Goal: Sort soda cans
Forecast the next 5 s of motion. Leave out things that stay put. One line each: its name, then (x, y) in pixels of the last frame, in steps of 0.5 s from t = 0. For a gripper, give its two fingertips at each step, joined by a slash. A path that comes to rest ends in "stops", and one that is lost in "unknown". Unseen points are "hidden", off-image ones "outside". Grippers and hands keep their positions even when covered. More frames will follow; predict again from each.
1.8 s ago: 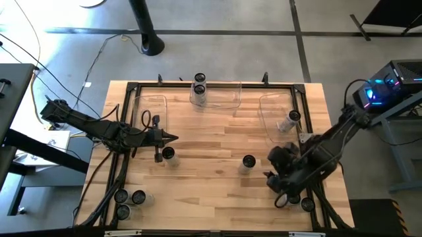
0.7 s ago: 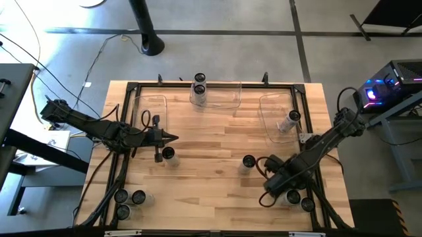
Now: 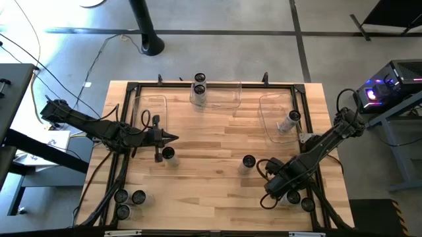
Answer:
silver soda can with dark top: (247, 165) (247, 165) (247, 165) (247, 165) (244, 164) (232, 164) (220, 163) (210, 161) (209, 156) (208, 151) (207, 145)
robot's right gripper: (279, 185)/(288, 174) (274, 178)/(283, 168) (277, 180)/(285, 171) (278, 185)/(287, 174) (279, 187)/(288, 176) (265, 164)/(273, 155) (254, 121)/(263, 114) (270, 121)/(279, 116) (273, 118)/(282, 113) (280, 123)/(289, 117) (278, 127)/(287, 121)

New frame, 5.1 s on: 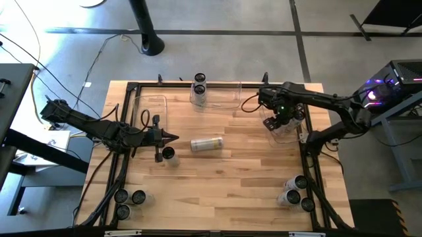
silver soda can with dark top: (206, 144) (206, 136) (205, 129) (204, 122) (203, 118) stops
silver soda can with dark top: (282, 124) (281, 120) (279, 116) stops
robot's right gripper: (278, 127)/(287, 121) (277, 119)/(287, 112) (279, 124)/(289, 116) (270, 117)/(280, 109) (212, 137)/(214, 125) (204, 119)/(205, 115) (208, 130)/(208, 130) (205, 117)/(205, 117) (205, 135)/(205, 135) (206, 114)/(206, 114) (202, 130)/(202, 130)

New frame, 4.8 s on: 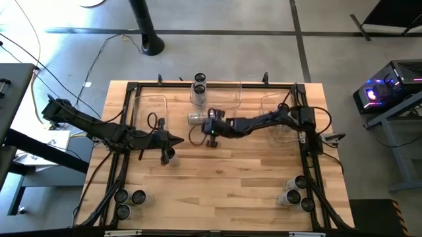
silver soda can with dark top: (203, 118) (203, 118) (203, 119) (203, 119) (204, 122) (202, 133) (203, 140) (209, 137) (211, 135) (212, 133) (209, 130)
robot's left gripper: (184, 140)/(184, 140) (184, 140)/(185, 140) (184, 140)/(184, 140) (185, 140)/(185, 140) (185, 140)/(185, 140) (185, 140)/(185, 140) (183, 140)/(183, 140) (189, 132)/(190, 136) (199, 119)/(199, 135) (195, 113)/(196, 129) (199, 118)/(198, 135)
robot's right gripper: (206, 129)/(206, 129) (205, 115)/(205, 115) (200, 138)/(200, 138) (198, 128)/(199, 122) (202, 126)/(202, 115) (204, 142)/(203, 130) (206, 147)/(207, 139) (212, 139)/(217, 131) (206, 137)/(212, 127) (212, 137)/(219, 128) (202, 137)/(208, 126)

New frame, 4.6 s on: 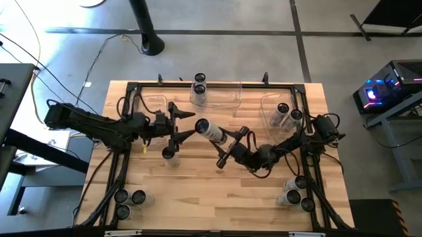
silver soda can with dark top: (212, 132) (208, 129) (204, 127) (200, 124) (202, 120) (204, 119) (204, 121) (201, 119) (200, 120) (184, 123) (168, 126)
robot's left gripper: (196, 115)/(197, 130) (199, 119)/(199, 135) (199, 117)/(202, 133) (198, 113)/(203, 128) (193, 111)/(198, 126) (191, 110)/(197, 123) (195, 113)/(199, 127) (196, 105)/(201, 118) (196, 110)/(199, 121) (178, 100)/(181, 113) (154, 104)/(158, 116)
robot's right gripper: (210, 139)/(217, 129) (202, 135)/(209, 124) (201, 130)/(208, 121) (200, 129)/(206, 119) (202, 126)/(209, 118) (205, 123)/(213, 115) (202, 125)/(210, 116) (201, 126)/(208, 117) (200, 127)/(207, 118) (204, 133)/(215, 121) (210, 148)/(220, 136)

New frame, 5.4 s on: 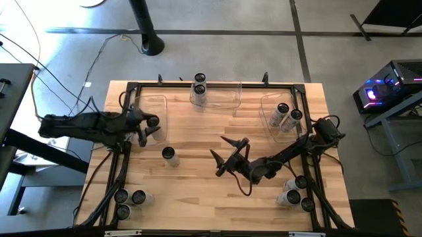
silver soda can with dark top: (156, 128) (162, 130) (167, 131) (172, 132) (176, 133) stops
clear plastic bin: (150, 120) (153, 121) (157, 122) (160, 122) stops
robot's left gripper: (157, 116)/(161, 126) (161, 118)/(166, 127) (169, 122)/(172, 131) (176, 126)/(177, 136) (178, 117)/(179, 133) (170, 117)/(173, 133) (169, 146)/(172, 161) (154, 152)/(162, 165) (157, 146)/(166, 158) (154, 145)/(163, 157) (156, 149)/(164, 161)
robot's right gripper: (210, 149)/(220, 136) (209, 148)/(218, 136) (208, 149)/(218, 136) (208, 150)/(217, 137) (208, 150)/(217, 137) (201, 164)/(204, 148) (185, 168)/(183, 152) (177, 163)/(177, 148) (177, 162)/(176, 148) (180, 172)/(178, 157) (179, 165)/(179, 151)

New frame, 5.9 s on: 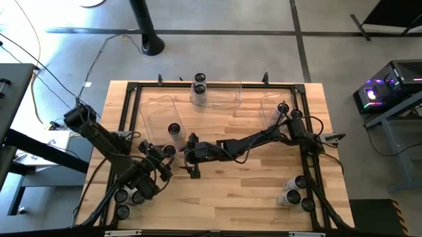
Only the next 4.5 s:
silver soda can with dark top: (171, 155) (171, 156) (170, 156) (169, 157) (160, 138) (155, 132) (162, 138) stops
robot's left gripper: (165, 146)/(174, 157) (160, 148)/(169, 161) (165, 145)/(174, 156) (167, 149)/(174, 158) (156, 127)/(164, 138) (150, 121)/(158, 130) (158, 129)/(165, 139) (161, 130)/(167, 140) (162, 132)/(169, 143) (165, 130)/(172, 143)
robot's right gripper: (179, 168)/(179, 153) (181, 170)/(181, 155) (182, 172)/(181, 157) (187, 169)/(187, 155) (209, 159)/(211, 148) (216, 159)/(219, 149) (212, 160)/(214, 149) stops

